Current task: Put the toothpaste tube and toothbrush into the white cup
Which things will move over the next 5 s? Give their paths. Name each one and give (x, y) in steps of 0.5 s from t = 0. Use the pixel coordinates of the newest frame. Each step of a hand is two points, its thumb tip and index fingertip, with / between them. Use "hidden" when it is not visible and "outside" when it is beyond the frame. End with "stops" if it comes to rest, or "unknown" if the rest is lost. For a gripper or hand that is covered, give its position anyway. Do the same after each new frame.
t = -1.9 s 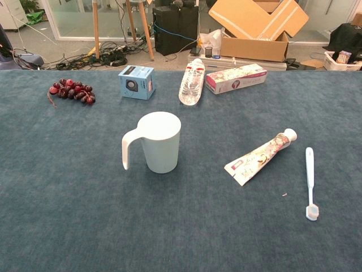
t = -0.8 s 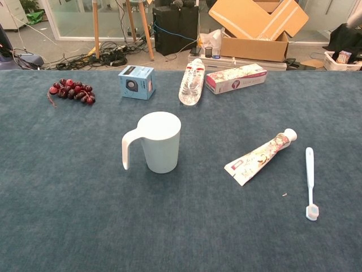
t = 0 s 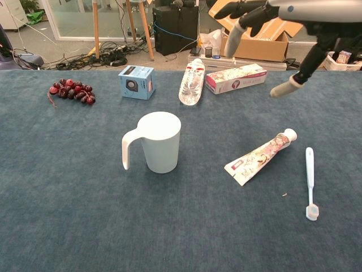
white cup with handle: (157, 142) (157, 142) (157, 142) (157, 142) (157, 142) (157, 142) (159, 143) (166, 131) (192, 118) (234, 150) (255, 183)
right robot hand: (272, 94)/(228, 56) (235, 116)/(195, 86) (216, 132)/(178, 106) (202, 148)/(169, 126) (189, 149)/(164, 132) (181, 148)/(163, 137) (178, 146)/(176, 137) (184, 139)/(182, 130) (210, 130)/(209, 119) (257, 163)/(256, 153) (284, 196)/(281, 186)

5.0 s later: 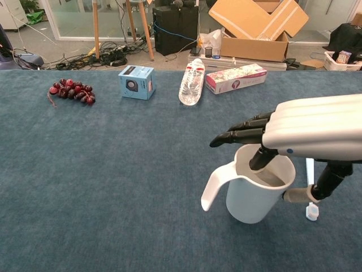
white cup with handle: (255, 183) (268, 194) (271, 197) stops
right robot hand: (284, 196)/(281, 186) (296, 206)/(294, 197) (315, 218)/(287, 202) (320, 214)/(266, 190) (330, 198)/(273, 170) (328, 157)/(281, 131) (313, 134)/(276, 110) (297, 134)/(267, 113) (291, 145)/(265, 126) (287, 151)/(264, 134) (284, 148)/(271, 136)

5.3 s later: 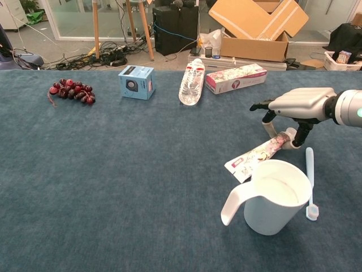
floral toothpaste tube: (260, 156) (259, 151) (263, 128) (282, 94) (318, 86) (323, 101) (320, 119) (311, 121) (305, 134) (296, 150) (283, 166)
right robot hand: (282, 146)/(275, 138) (281, 139)/(274, 131) (278, 114)/(269, 106) (300, 79)/(289, 71) (351, 62)/(336, 49) (359, 74)/(340, 63) (354, 91)/(333, 84) (338, 100)/(317, 92) (327, 115)/(307, 107) (312, 133)/(294, 124) (293, 152)/(278, 143)

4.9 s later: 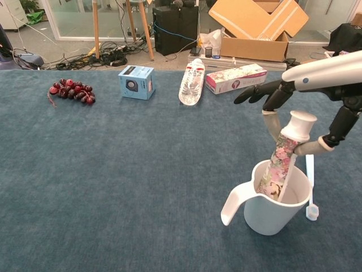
floral toothpaste tube: (284, 164) (277, 171) (276, 172) (282, 170) stops
right robot hand: (295, 150)/(280, 141) (285, 160)/(271, 151) (283, 164)/(268, 156) (290, 171)/(260, 162) (290, 167)/(245, 149) (313, 148)/(242, 108) (357, 109)/(287, 67) (361, 125)/(313, 87) (353, 140)/(310, 123) (334, 131)/(305, 136) (321, 139)/(300, 150)

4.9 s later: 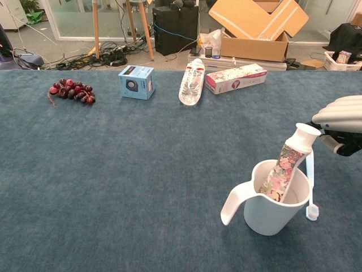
light blue toothbrush: (311, 184) (311, 184) (311, 184) (319, 189) (315, 186) stops
right robot hand: (321, 137)/(300, 148) (324, 145)/(300, 156) (327, 149)/(306, 159) (335, 148)/(334, 166) (335, 146)/(343, 160) (335, 165)/(323, 159) (336, 182)/(314, 166) (334, 193)/(311, 177) (322, 193)/(305, 180) (321, 194)/(304, 182) (319, 194)/(303, 183)

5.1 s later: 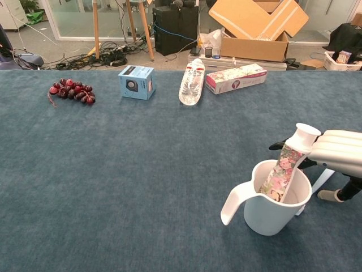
light blue toothbrush: (315, 186) (317, 188) (320, 188) (319, 189) (318, 189) (321, 186) (341, 156) (354, 104) (342, 54) (317, 25) (290, 28)
right robot hand: (318, 194)/(303, 183) (319, 194)/(314, 186) (322, 192)/(318, 185) (321, 193)/(317, 186) (320, 193)/(316, 187) (323, 189)/(320, 182) (337, 164)/(334, 156) (351, 112)/(349, 102) (342, 64)/(337, 50) (318, 32)/(309, 22) (291, 36)/(282, 26)

